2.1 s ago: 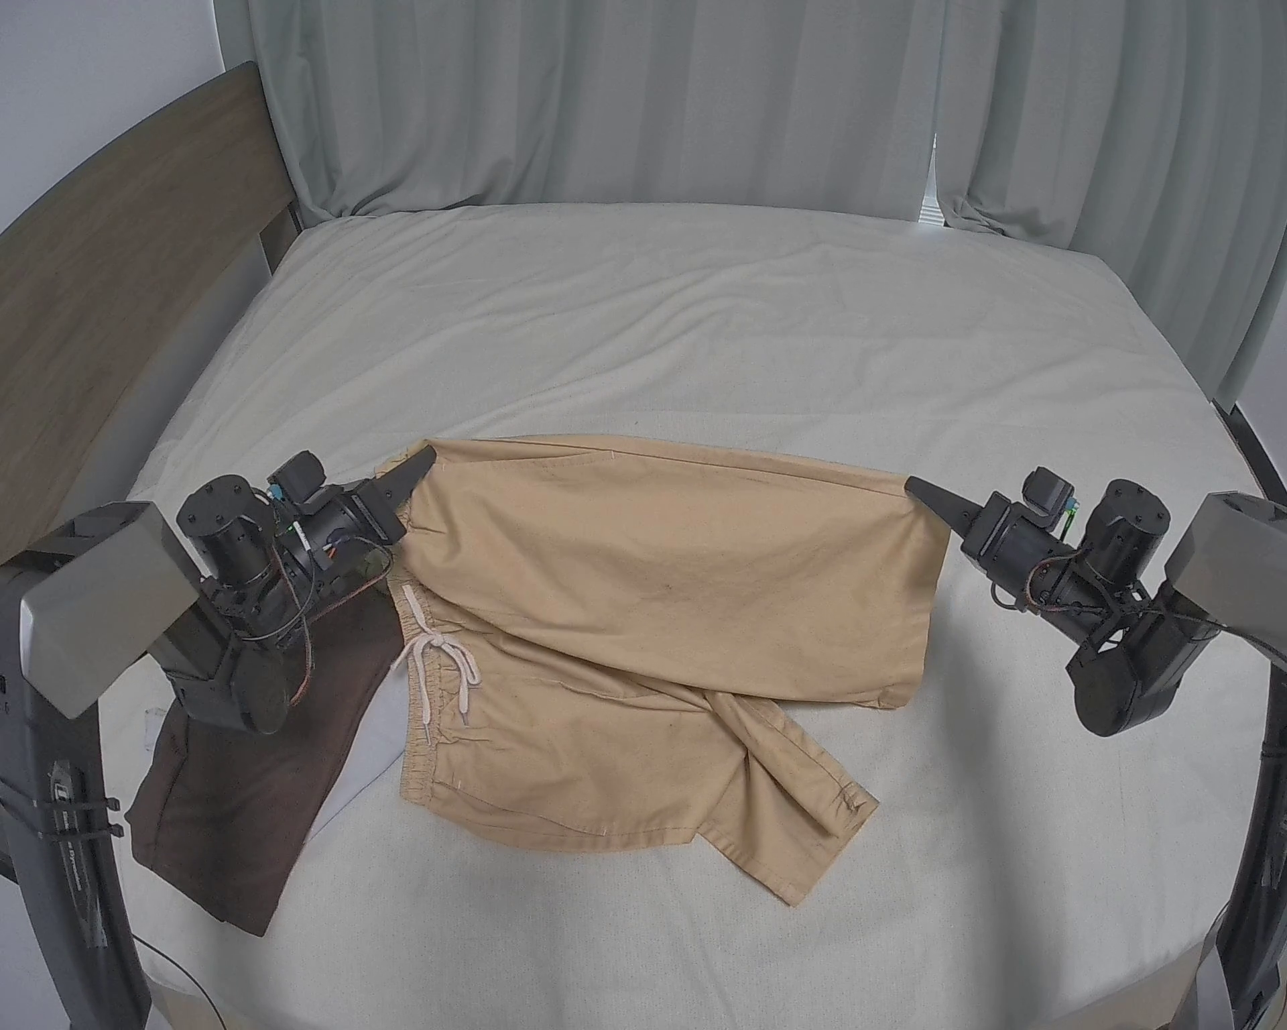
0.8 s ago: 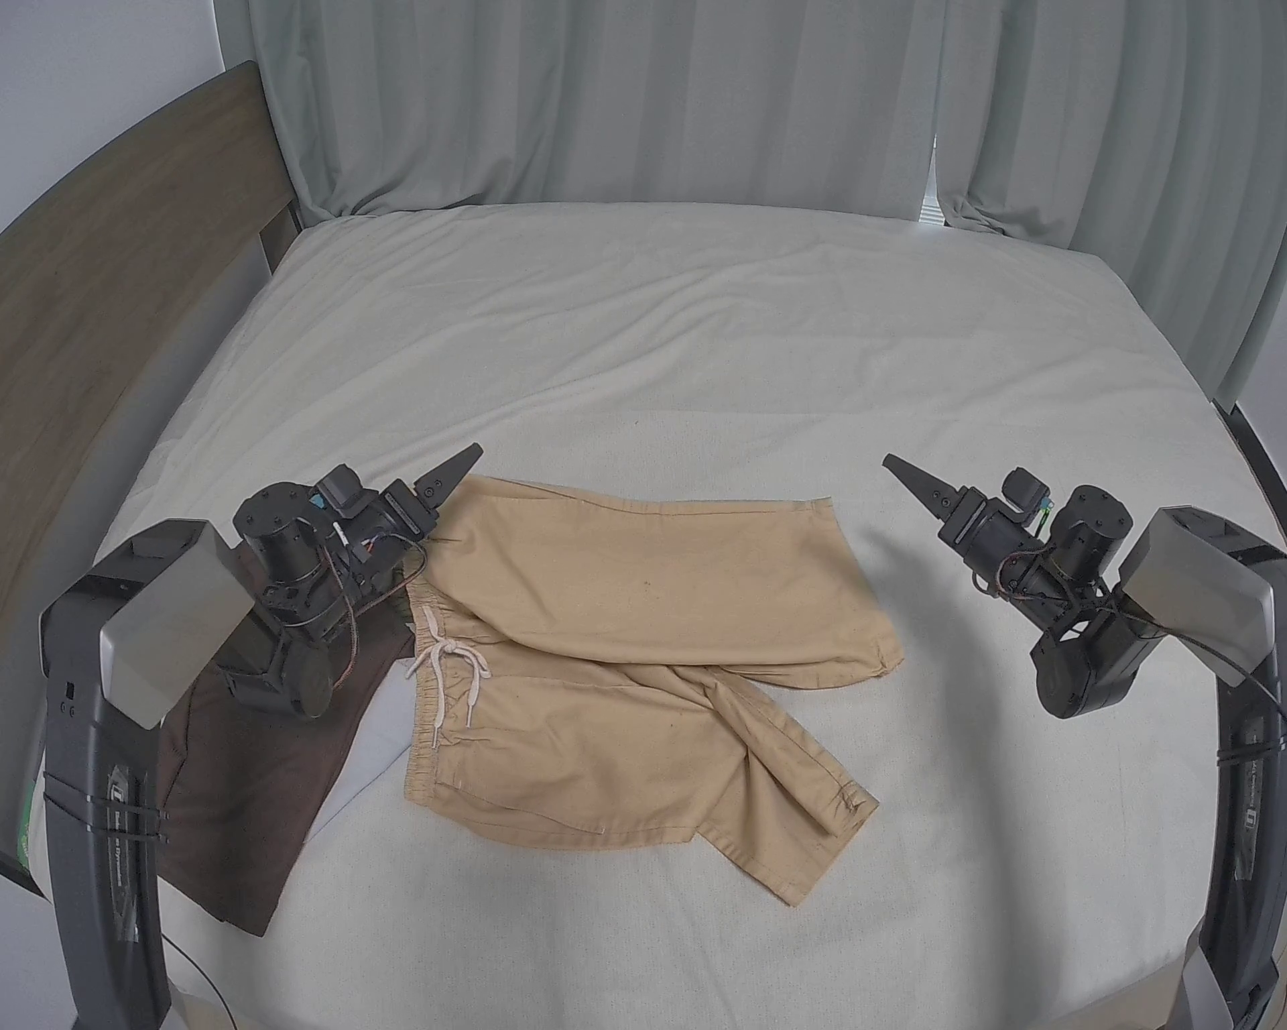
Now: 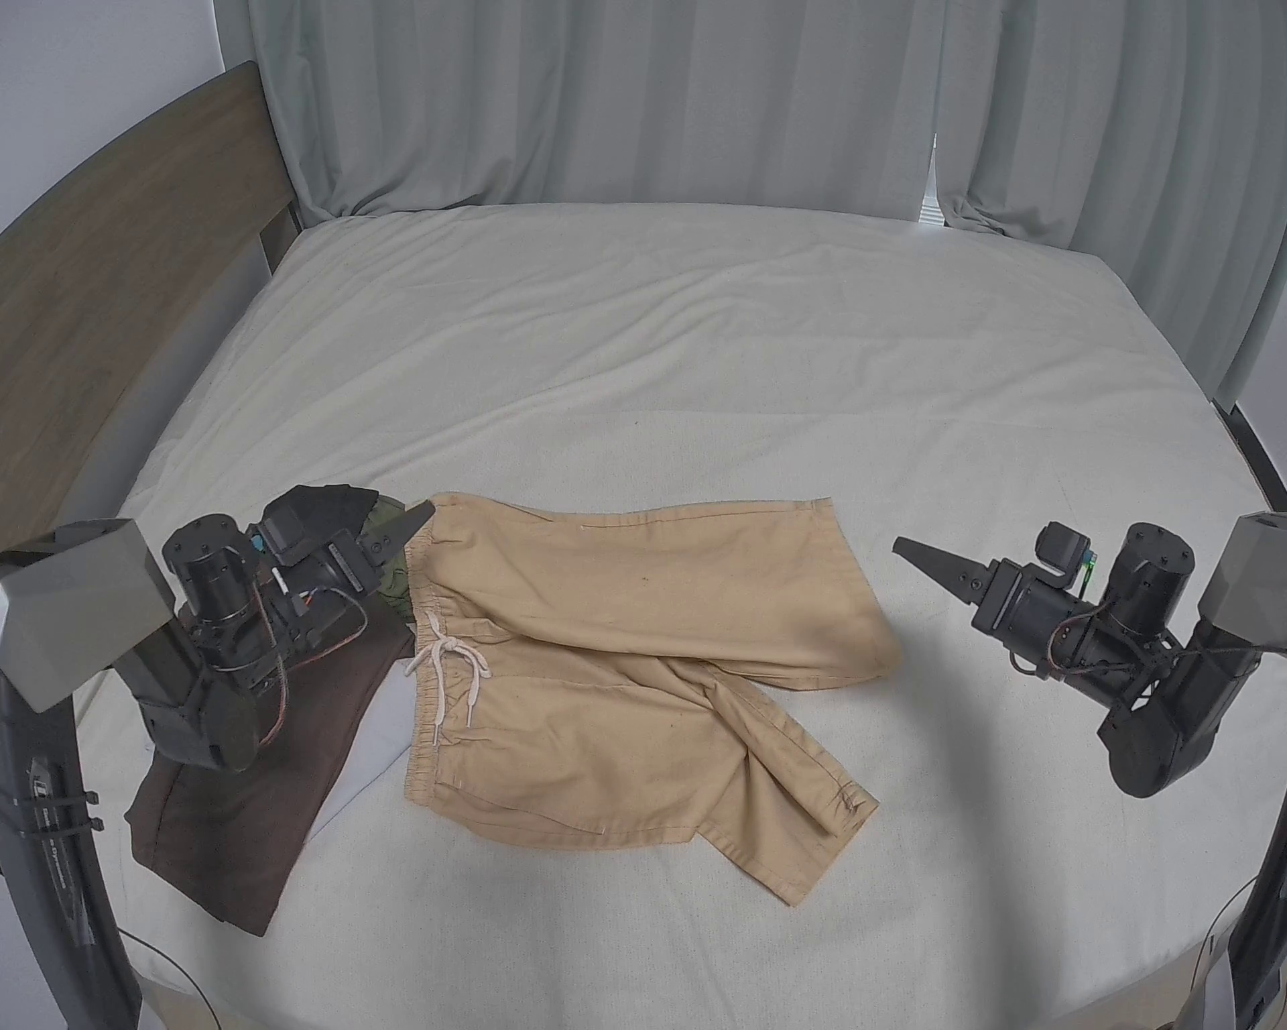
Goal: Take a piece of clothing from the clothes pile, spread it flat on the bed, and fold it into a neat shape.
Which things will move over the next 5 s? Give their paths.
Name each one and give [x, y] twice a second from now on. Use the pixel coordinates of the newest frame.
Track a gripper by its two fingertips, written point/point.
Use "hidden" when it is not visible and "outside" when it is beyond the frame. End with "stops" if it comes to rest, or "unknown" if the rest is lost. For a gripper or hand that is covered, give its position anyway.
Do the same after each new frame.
robot's left gripper: [382, 535]/[427, 507] [362, 584]/[413, 592] [353, 612]/[403, 639] [357, 617]/[408, 645] [360, 618]/[411, 646] [363, 621]/[414, 650] [364, 621]/[415, 650] [368, 623]/[419, 652] stops
robot's right gripper: [902, 538]/[934, 558] [886, 673]/[929, 657] [853, 755]/[898, 732] [827, 788]/[876, 766] [815, 803]/[862, 780] [842, 790]/[845, 789] [879, 714]/[882, 713] [892, 658]/[895, 658] [885, 643]/[888, 643] [886, 641]/[890, 640] [874, 646]/[930, 635]

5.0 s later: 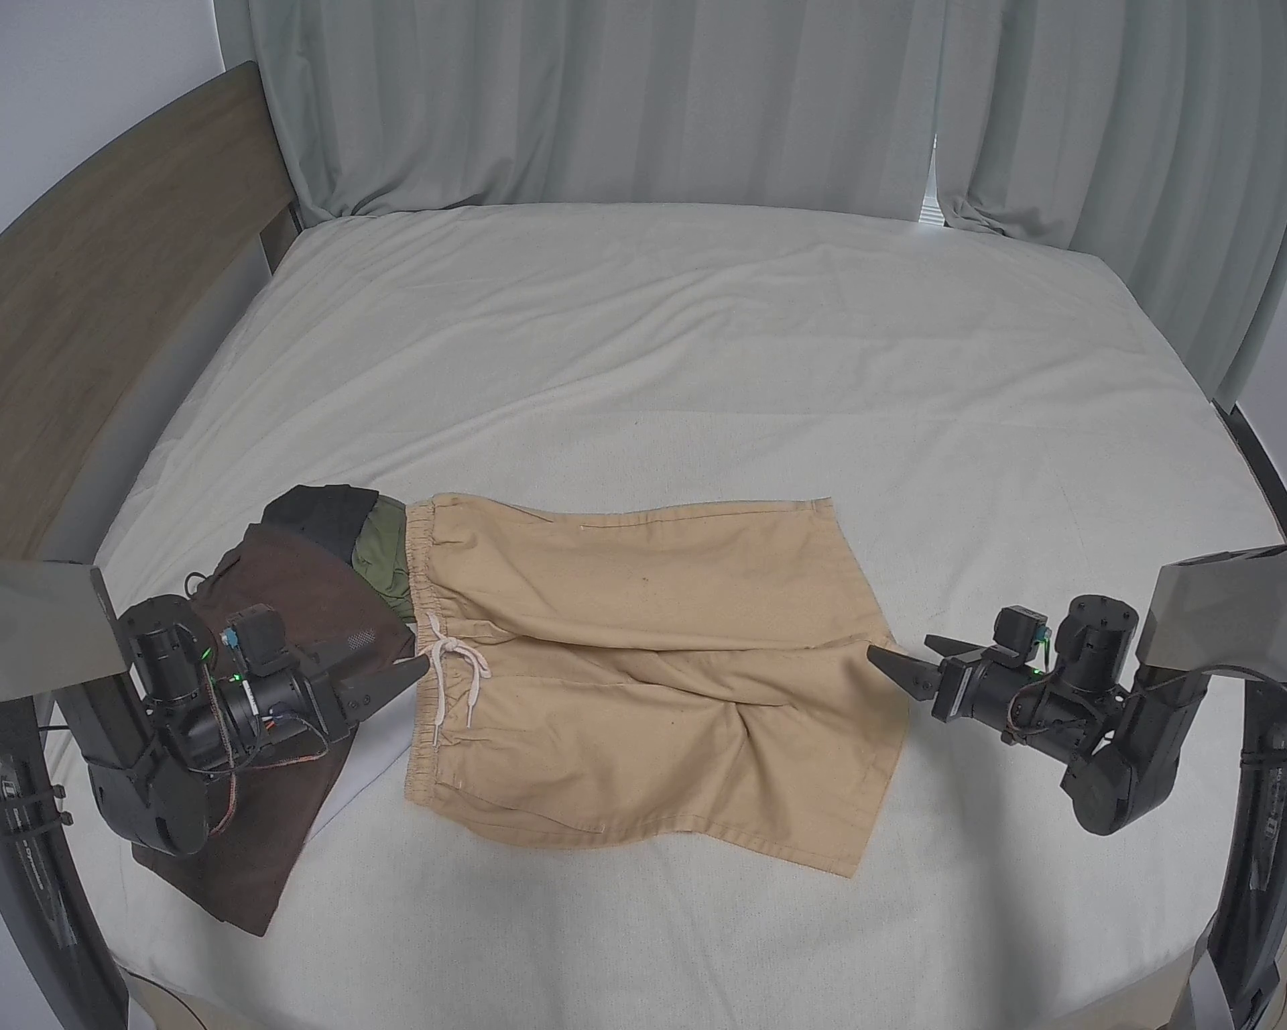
robot's left gripper: [371, 631]/[421, 659] [372, 642]/[422, 671] [371, 643]/[422, 671] [372, 643]/[422, 671] [372, 642]/[422, 670] [371, 641]/[421, 669] [375, 658]/[425, 684] [384, 708]/[433, 728] [397, 750]/[446, 766] [415, 774]/[463, 789] [436, 778]/[442, 779]
robot's right gripper: [874, 646]/[930, 635] [880, 744]/[934, 728] [857, 834]/[912, 814] [832, 864]/[887, 846] [811, 854]/[864, 843] [808, 851]/[848, 843] [833, 849]/[836, 849] stops

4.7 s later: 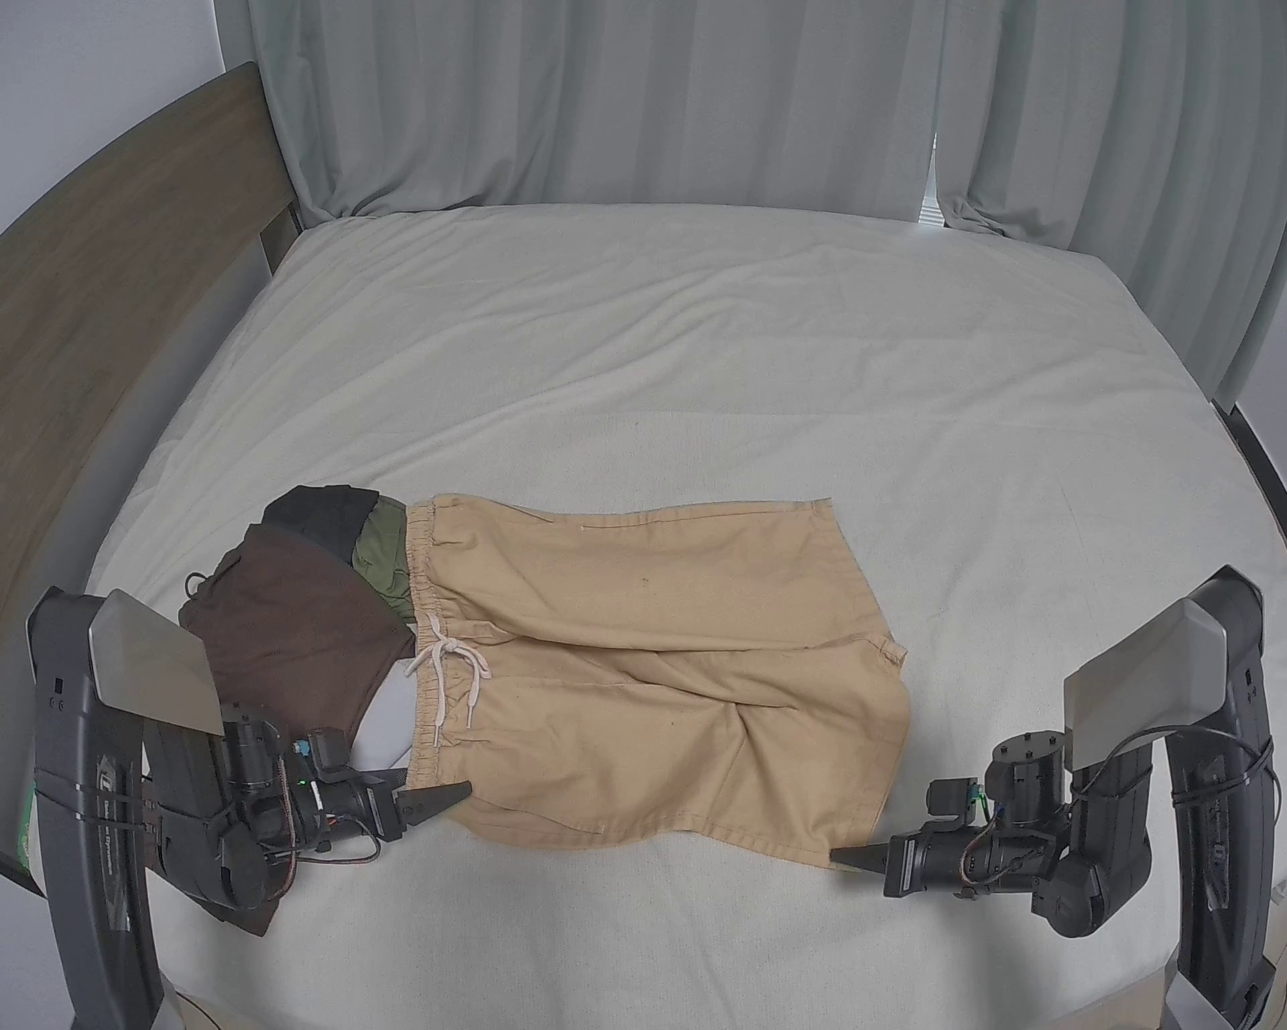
tan drawstring shorts: [650, 672] [654, 684] [658, 696] [656, 715] [654, 721] [654, 722] stops
robot's left gripper: [416, 772]/[465, 786] [435, 781]/[438, 782] [409, 803]/[413, 804] [388, 833]/[391, 835] [385, 840]/[391, 843] [373, 833]/[418, 859] [395, 847]/[406, 853] [401, 848]/[405, 850] [400, 846]/[404, 848] [403, 849]/[407, 851] [403, 877]/[406, 879]
robot's right gripper: [835, 850]/[838, 849] [859, 859]/[862, 858] [890, 871]/[894, 870] [904, 884]/[907, 883] [905, 891]/[912, 888] [881, 904]/[936, 879] [880, 904]/[935, 879] [875, 905]/[929, 880] [875, 911]/[910, 893] [893, 912]/[897, 910] [893, 916]/[896, 914]

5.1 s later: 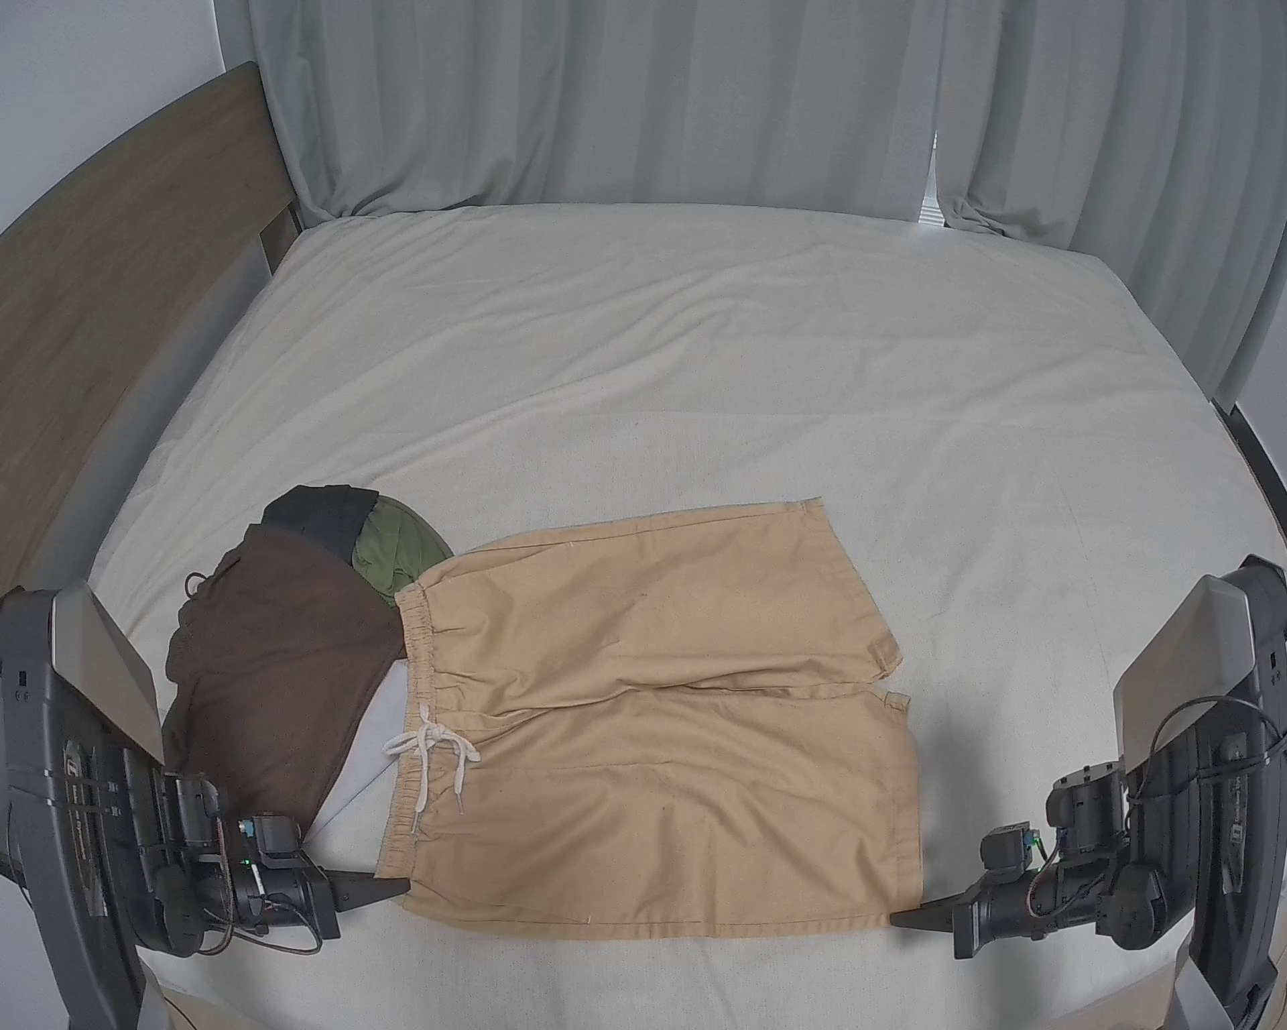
tan drawstring shorts: [654, 734] [654, 730] [653, 721] [652, 712] [651, 696] [650, 671] [653, 647] [660, 630] [665, 621] stops
robot's left gripper: [403, 881]/[405, 883] [400, 861]/[403, 863] [402, 833]/[404, 835] [401, 810]/[403, 812] [394, 773]/[396, 774] [383, 730]/[386, 731] [383, 706]/[386, 707] [377, 679]/[381, 680] [372, 647]/[376, 647] [376, 625]/[380, 624] [379, 597]/[383, 595]
robot's right gripper: [894, 915]/[897, 913] [899, 883]/[901, 881] [914, 849]/[916, 846] [925, 822]/[927, 820] [942, 767]/[943, 765] [957, 723]/[958, 721] [959, 680]/[960, 679] [963, 616]/[964, 615] [965, 557]/[966, 556] [955, 531]/[956, 531] [935, 512]/[937, 513]

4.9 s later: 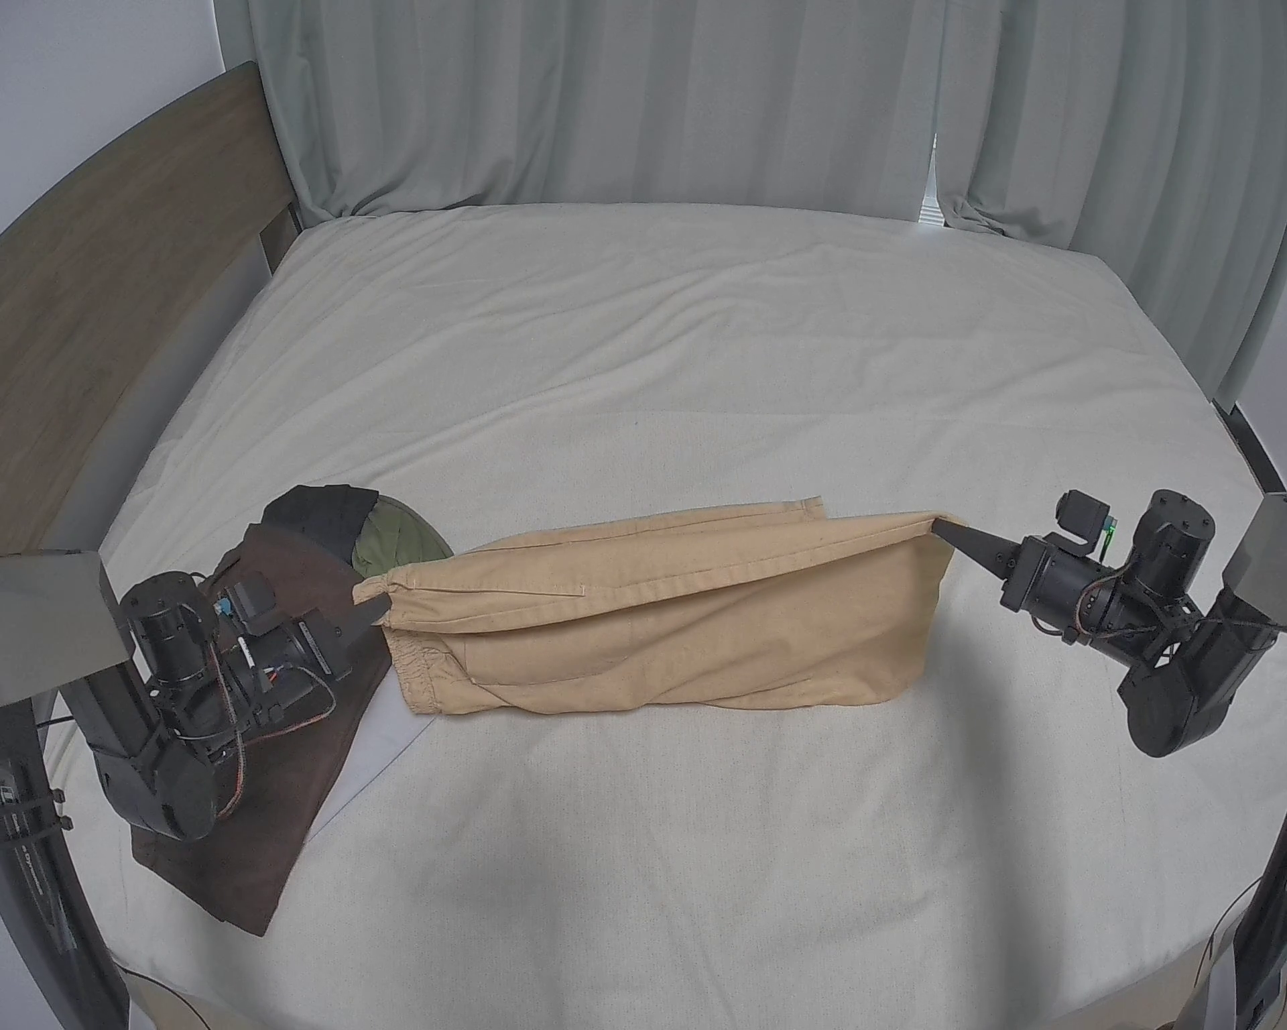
robot's left gripper: [378, 599]/[382, 598] [383, 589]/[387, 588] [386, 568]/[390, 565] [393, 568]/[396, 566] [391, 569]/[407, 558] [369, 569]/[409, 539] [362, 561]/[408, 538] [343, 544]/[396, 538] [341, 558]/[398, 561] stops
robot's right gripper: [940, 521]/[942, 521] [913, 489]/[915, 489] [896, 487]/[897, 487] [883, 490]/[885, 491] [869, 490]/[880, 494] [860, 503]/[891, 516] [861, 555]/[894, 562] [853, 566]/[887, 569] [826, 603]/[866, 602] [804, 659]/[853, 658] [794, 696]/[845, 697]

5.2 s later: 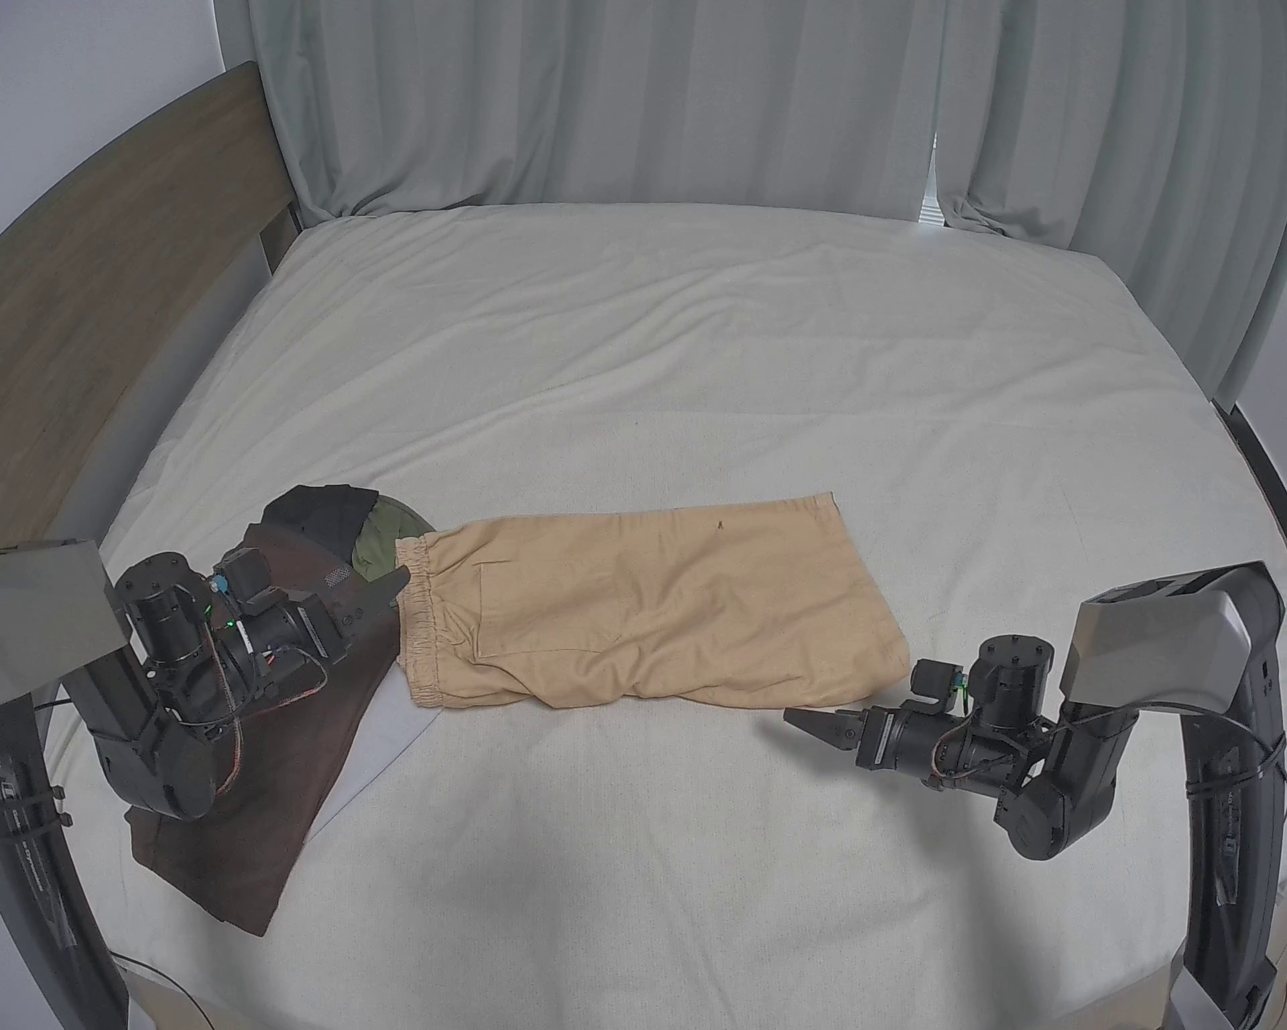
tan drawstring shorts: [647, 606] [647, 606] [647, 606] [649, 609] [656, 622] [677, 655] [702, 692] [727, 729] [734, 740] stops
robot's right gripper: [790, 707]/[841, 708] [763, 685]/[813, 697] [731, 653]/[778, 673] [753, 668]/[758, 670] [761, 686]/[765, 687] [786, 714]/[790, 715] [831, 752]/[835, 753] [864, 807]/[869, 807] [855, 814]/[883, 817] [810, 891]/[879, 880] [783, 894]/[844, 865]

